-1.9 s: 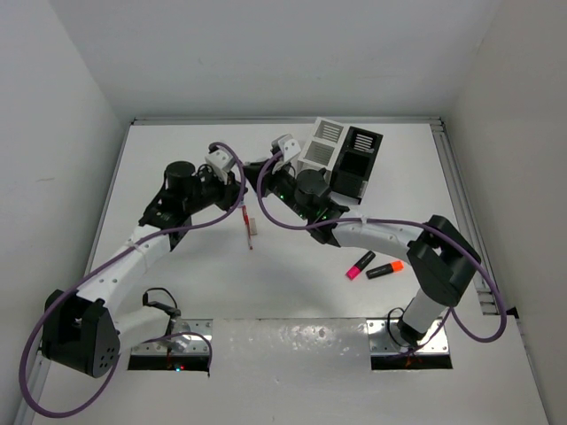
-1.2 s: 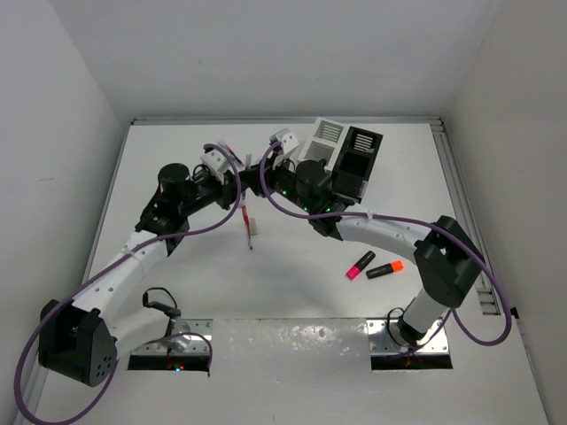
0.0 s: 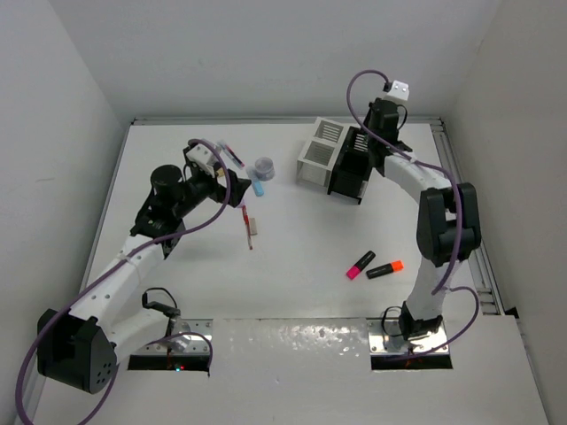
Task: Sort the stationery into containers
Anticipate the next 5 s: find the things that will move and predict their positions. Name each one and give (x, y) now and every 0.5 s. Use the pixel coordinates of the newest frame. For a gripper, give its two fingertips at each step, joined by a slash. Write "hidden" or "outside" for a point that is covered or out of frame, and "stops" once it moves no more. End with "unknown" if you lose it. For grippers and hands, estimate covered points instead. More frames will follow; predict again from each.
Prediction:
red pen: (247, 228) (247, 228) (247, 228) (247, 228) (247, 228) (247, 228) (246, 229) (251, 230) (267, 187) hidden hidden
robot's left gripper: (222, 163)/(251, 180) (216, 164)/(245, 178) (213, 160)/(242, 175) (211, 161)/(239, 173) (208, 176)/(225, 176) (175, 166)/(193, 164) (168, 171)/(186, 167) (162, 166)/(180, 161) (166, 152)/(183, 148) (186, 151)/(204, 153) (201, 157)/(220, 163)
robot's right gripper: (372, 116)/(373, 116) (366, 131)/(367, 132) (360, 132)/(371, 136) (351, 119)/(372, 123) (301, 143)/(317, 141) (240, 193)/(253, 188) (244, 221)/(252, 217) (248, 218)/(248, 218) (251, 203)/(251, 203) (363, 93)/(364, 93) (368, 112)/(369, 112)

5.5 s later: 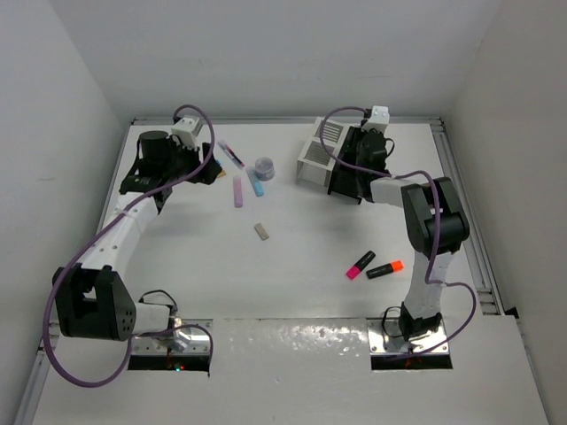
clear blue pen: (229, 155) (229, 155) (229, 155) (229, 155) (229, 155) (229, 155) (227, 156) (224, 158) (233, 137) (243, 115) hidden
robot's left gripper: (202, 162)/(221, 168) (202, 158)/(222, 163) (203, 156)/(222, 158) (217, 139)/(231, 137) (215, 141)/(227, 139) (219, 151)/(227, 149) (222, 150)/(225, 149) (221, 151)/(224, 150) (222, 133)/(225, 133) (255, 102)/(258, 105) (281, 132)/(282, 135)
robot's right gripper: (364, 127)/(365, 128) (358, 138)/(368, 139) (359, 99)/(377, 101) (341, 125)/(344, 125) (334, 140)/(338, 140) (339, 143)/(343, 143) (342, 142)/(348, 142) (341, 141)/(347, 141) (321, 149)/(330, 148) (299, 108)/(314, 108) (280, 123)/(291, 124)

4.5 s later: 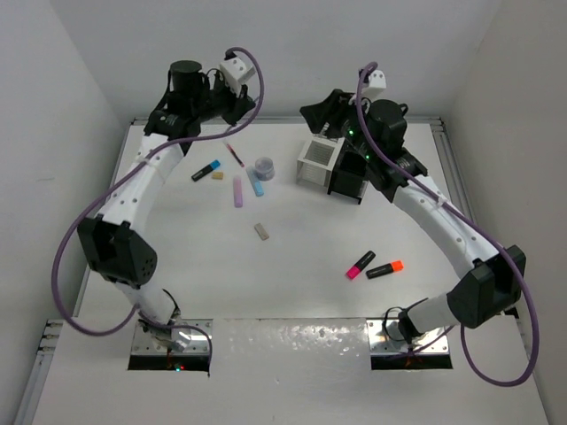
clear blue pen: (243, 115) hidden hidden (309, 129) (359, 123) hidden hidden hidden hidden hidden hidden
pink and black pen: (234, 155) (234, 155) (234, 155) (234, 155) (234, 155) (234, 155) (234, 155) (232, 156) (233, 157) (253, 138) (285, 126)
robot's left gripper: (254, 101)/(256, 104) (280, 132)/(281, 134) (288, 138)/(289, 141) (276, 123)/(295, 146) (226, 134)/(252, 139) (213, 143)/(239, 141) (213, 150)/(240, 146) (218, 152)/(236, 150) (229, 153)/(231, 153) (246, 128)/(248, 128) (304, 115)/(305, 117)
robot's right gripper: (303, 108)/(318, 109) (280, 122)/(291, 124) (288, 126)/(290, 126) (306, 122)/(306, 122) (371, 94)/(372, 94) (366, 117)/(370, 118) (357, 122)/(376, 124) (359, 112)/(381, 114) (366, 106)/(388, 109) (352, 100)/(373, 102) (313, 106)/(329, 109)

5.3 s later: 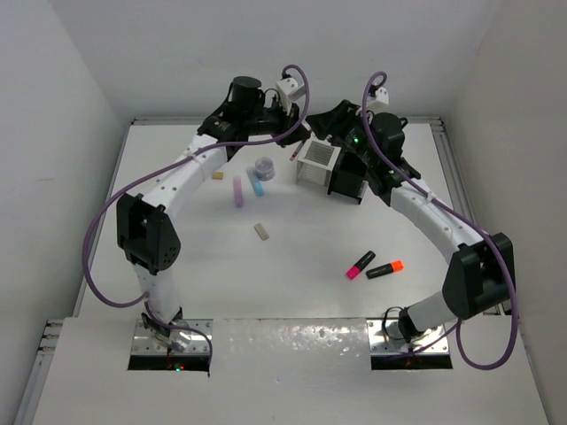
pink and black pen: (301, 144) (304, 143) (304, 143) (362, 127) hidden hidden (365, 151) (365, 151) (365, 151) hidden (365, 151)
black highlighter with blue cap: hidden hidden hidden (206, 170) (206, 170) (206, 170) (207, 170) (209, 171) (211, 173) (255, 110) (322, 127)
robot's left gripper: (309, 133)/(311, 135) (312, 134)/(313, 136) (304, 125)/(319, 142) (225, 143)/(252, 150) (190, 154)/(220, 157) (178, 166)/(200, 171) (188, 162)/(205, 169) (211, 169)/(219, 173) (209, 169)/(216, 173) (258, 102)/(264, 109) (323, 120)/(328, 125)
robot's right gripper: (309, 117)/(321, 119) (312, 116)/(319, 118) (312, 121)/(313, 121) (373, 105)/(375, 105) (366, 118)/(372, 119) (353, 113)/(374, 115) (357, 111)/(379, 114) (359, 121)/(380, 123) (349, 123)/(370, 124) (301, 119)/(319, 119) (368, 140)/(387, 147)

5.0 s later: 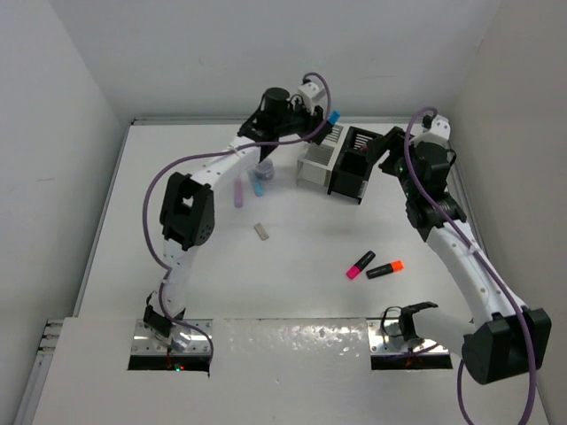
black highlighter with blue cap: (325, 127) (327, 138) (318, 153) (314, 158) (314, 158) (314, 158) (314, 158) (314, 158) (314, 158) (314, 158) hidden
lilac highlighter: (237, 191) (237, 191) (237, 191) (237, 191) (237, 191) (237, 191) (235, 190) (277, 121) (314, 140) (319, 152) (320, 156)
robot's left gripper: (326, 124)/(331, 129) (327, 135)/(332, 140) (317, 141)/(328, 151) (260, 103)/(272, 105) (222, 182)/(238, 183) (229, 191)/(243, 192) (233, 188)/(240, 188) (286, 101)/(293, 103) (315, 134)/(321, 137) (317, 139)/(323, 141) (311, 135)/(328, 142)
robot's right gripper: (370, 141)/(390, 148) (384, 155)/(405, 163) (386, 159)/(407, 167) (376, 159)/(397, 165) (366, 159)/(387, 163) (368, 160)/(390, 165) (373, 158)/(395, 163) (374, 157)/(397, 163) (378, 162)/(401, 168) (384, 165)/(407, 171) (384, 165)/(407, 171)

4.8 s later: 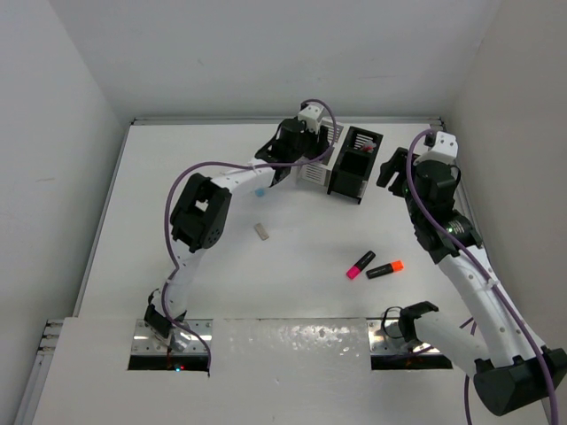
light blue highlighter: (255, 182) (255, 182) (255, 182) (255, 182) (255, 182) (255, 182) (254, 182) (262, 144) (299, 137) hidden hidden
robot's left gripper: (315, 138)/(329, 144) (286, 111)/(299, 112) (241, 166)/(257, 165) (243, 166)/(259, 165) (242, 171)/(264, 169) (247, 186)/(264, 185) (252, 180)/(259, 180) (226, 156)/(232, 156) (329, 125)/(335, 128) (318, 138)/(323, 141) (321, 135)/(326, 138)

